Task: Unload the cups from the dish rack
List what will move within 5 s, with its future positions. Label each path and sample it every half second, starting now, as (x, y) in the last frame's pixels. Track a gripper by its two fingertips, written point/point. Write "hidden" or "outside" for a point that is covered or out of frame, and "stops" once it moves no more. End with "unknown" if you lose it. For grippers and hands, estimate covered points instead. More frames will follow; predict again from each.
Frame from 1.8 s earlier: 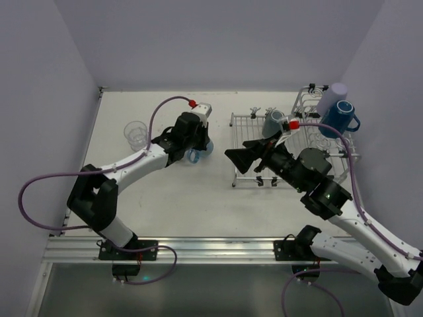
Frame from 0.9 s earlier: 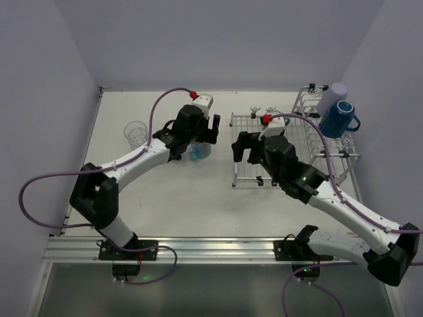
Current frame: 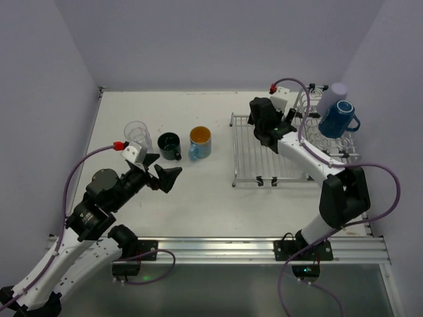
grey mug: hidden hidden (270, 126) (260, 133) (243, 135) (219, 154) (204, 158) (190, 160) (165, 163) (155, 174) (154, 176)
robot's left gripper: (160, 154)/(181, 167) (165, 157)/(185, 171) (164, 156)/(185, 169) (170, 157)/(189, 170) (193, 161)/(204, 169) (202, 159)/(208, 164) (206, 162)/(207, 162) (196, 168)/(197, 169) (169, 168)/(172, 169) (160, 178)/(163, 178) (148, 172)/(168, 174)
robot's right gripper: (260, 116)/(283, 123) (264, 119)/(286, 126) (267, 116)/(284, 122) (256, 122)/(274, 126) (243, 123)/(260, 126) (223, 144)/(232, 144) (207, 148)/(212, 149) (216, 136)/(218, 137) (224, 131)/(236, 130) (225, 146)/(242, 140) (227, 149)/(243, 143)

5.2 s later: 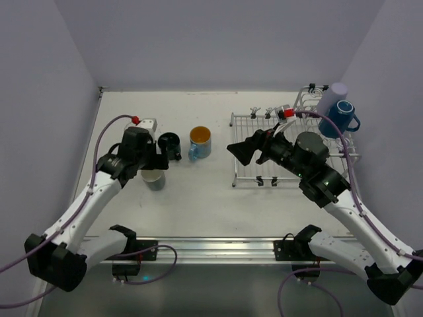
dark blue mug: (338, 120) (338, 120) hidden hidden hidden (334, 121) (309, 123) (257, 140) (231, 152) (221, 158) (197, 160)
robot's left gripper: (145, 159)/(168, 160) (161, 153)/(180, 165) (173, 166)/(189, 185) (175, 168)/(190, 188) (176, 168)/(191, 187) (176, 167)/(192, 186) (181, 168)/(196, 185) (205, 164)/(215, 176) (218, 159)/(223, 163) (219, 162)/(220, 162) (200, 168)/(201, 169)
robot's right gripper: (229, 145)/(246, 138) (315, 104)/(343, 116) (328, 105)/(356, 119) (328, 107)/(354, 122) (327, 108)/(351, 122) (328, 112)/(350, 125) (315, 111)/(338, 123) (245, 135)/(261, 138) (231, 151)/(238, 151) (223, 157)/(224, 156) (225, 154)/(225, 152)

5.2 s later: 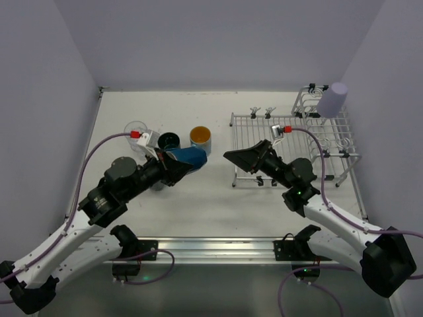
dark blue mug: (187, 160) (186, 164) hidden (184, 178) stops
lavender cup: (332, 100) (332, 100) (332, 100) (332, 100) (332, 100) (332, 100) (332, 100) (324, 101) (309, 104) (258, 144) (241, 164)
robot's left gripper: (191, 163)/(192, 164) (190, 169)/(191, 170) (190, 181)/(192, 182) (185, 179)/(197, 185) (179, 158)/(202, 168) (176, 155)/(196, 169) (179, 158)/(199, 174) (180, 159)/(199, 174) (180, 158)/(200, 173) (211, 158)/(222, 169) (227, 167)/(231, 173)
robot's right gripper: (225, 153)/(226, 152) (238, 151)/(251, 150) (242, 154)/(257, 153) (243, 153)/(259, 153) (253, 133)/(275, 135) (332, 90)/(362, 105) (329, 82)/(356, 92) (326, 89)/(347, 96) (322, 86)/(341, 94) (251, 136)/(257, 137) (241, 156)/(243, 154)

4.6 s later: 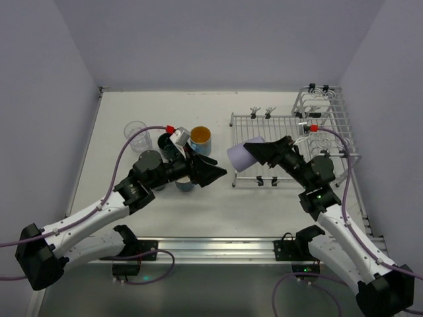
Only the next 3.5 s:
lavender cup: (247, 154) (239, 166) (228, 166) (207, 152) hidden hidden (209, 183) (209, 183)
robot's left gripper: (217, 162)/(226, 170) (230, 168)/(233, 173) (227, 171)/(227, 171) (212, 158)/(213, 159) (214, 182)/(215, 183) (214, 190)/(217, 192) (207, 180)/(223, 195) (186, 135)/(212, 148)
robot's right gripper: (246, 144)/(250, 143) (240, 157)/(241, 156) (234, 161)/(236, 159) (243, 147)/(258, 147) (253, 152)/(271, 150) (276, 151)/(294, 152) (277, 152)/(296, 154) (290, 152)/(309, 155)

